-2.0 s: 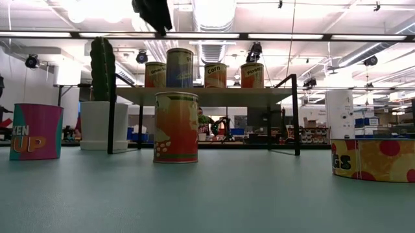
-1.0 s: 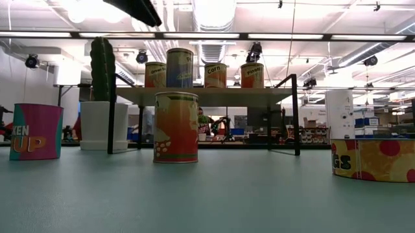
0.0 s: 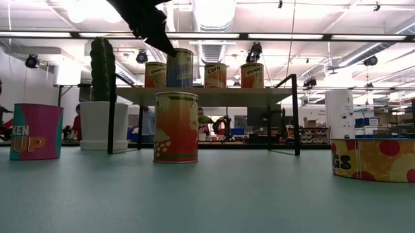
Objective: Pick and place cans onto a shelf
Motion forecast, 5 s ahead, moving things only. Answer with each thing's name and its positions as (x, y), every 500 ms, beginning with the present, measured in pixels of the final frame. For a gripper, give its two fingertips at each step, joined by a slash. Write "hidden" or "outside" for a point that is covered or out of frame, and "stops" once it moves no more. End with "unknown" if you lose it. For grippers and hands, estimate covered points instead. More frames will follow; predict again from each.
robot's left gripper: (175, 54)/(175, 54) (173, 60)/(173, 60) (171, 58)/(171, 58) (178, 62)/(178, 62) (181, 77)/(181, 77) (176, 77)/(176, 77) (180, 67)/(180, 67) (181, 49)/(181, 49) (179, 54)/(179, 54) outside (148, 13)/(148, 13)

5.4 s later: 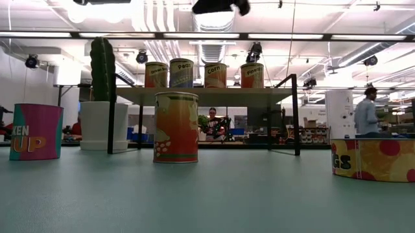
robot's right gripper: (194, 12)/(194, 12) (178, 54)/(178, 54) (182, 72)/(182, 72) (183, 72)/(183, 72) (181, 70)/(181, 70) (180, 70)/(180, 70) (179, 44)/(179, 44) (207, 31)/(207, 31) (215, 46)/(215, 46) (208, 59)/(210, 67) (201, 72)/(209, 79)

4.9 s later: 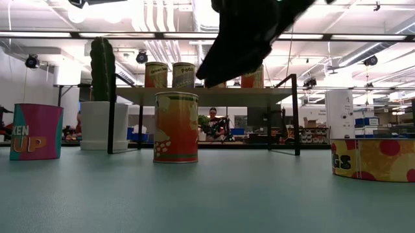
red and yellow corn can: (176, 127) (176, 127) (176, 127) (176, 127) (176, 127) (178, 127) (182, 127) stops
robot's left gripper: outside outside (141, 53)/(141, 53) (155, 99)/(155, 99) (162, 107)/(162, 107) (166, 108)/(166, 108) (161, 112)/(161, 112) (162, 109)/(162, 109) (160, 112)/(160, 112) stops
robot's right gripper: (200, 73)/(207, 82) (216, 74)/(226, 80) (221, 81)/(229, 84) (218, 85)/(219, 86) (189, 96)/(189, 96) (186, 102)/(187, 102) (201, 107)/(201, 107) (219, 114)/(219, 114) (218, 109)/(221, 108) (217, 111)/(229, 115) (196, 124)/(211, 128)

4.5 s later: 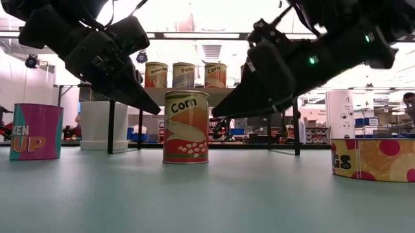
red and yellow corn can: (186, 127) (185, 127) (187, 127) (188, 113) (206, 62) (217, 44) (219, 62) (218, 68) stops
robot's left gripper: (160, 113)/(160, 113) (160, 113)/(160, 113) (165, 119)/(165, 119) (164, 118)/(164, 118) (157, 61)/(157, 61) (151, 24)/(151, 24) stops
robot's right gripper: (217, 111)/(229, 115) (196, 124)/(211, 128) (179, 115)/(193, 121) (180, 109)/(191, 117) (198, 44)/(206, 60) (210, 35)/(216, 46) (212, 55)/(218, 62) (212, 67)/(219, 73) (211, 69)/(220, 77) (211, 60)/(220, 69) (210, 45)/(218, 54)

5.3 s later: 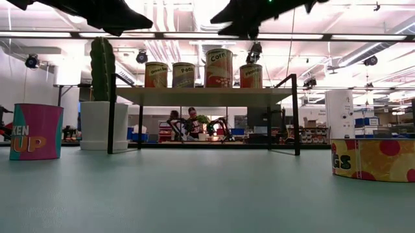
robot's left gripper: (152, 23)/(152, 23) (154, 14)/(154, 14) (154, 14)/(154, 14) (154, 14)/(154, 14) (154, 14)/(154, 14) (154, 13)/(154, 13) (154, 14)/(154, 14) (154, 14)/(154, 14) (143, 34)/(143, 34) (68, 86)/(68, 85) (47, 95)/(47, 91)
robot's right gripper: (210, 21)/(216, 33) (217, 25)/(219, 30) (223, 57)/(224, 57) (227, 66)/(227, 66) (227, 66)/(227, 66) (228, 67)/(228, 67) (224, 55)/(225, 55) (247, 52)/(247, 52) (272, 44)/(272, 44) (271, 45)/(271, 45) (275, 55)/(275, 55)

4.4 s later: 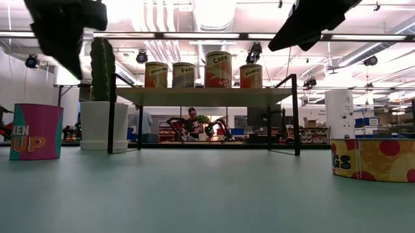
robot's left gripper: (81, 80)/(81, 80) (49, 93)/(49, 89) (41, 103)/(40, 99) (57, 92)/(53, 86) (134, 37)/(122, 30) (164, 6)/(158, 6) (145, 3)/(145, 3) (139, 1)/(138, 1) (138, 5)/(138, 5) (136, 0)/(136, 0) outside
robot's right gripper: (271, 45)/(271, 45) (274, 52)/(274, 53) (273, 53)/(273, 53) (257, 41)/(257, 41) (241, 11)/(241, 12) (238, 14)/(238, 14) (231, 8)/(231, 9) (230, 23)/(230, 23) (220, 38)/(220, 39) (202, 39)/(202, 39) (185, 54)/(185, 54)

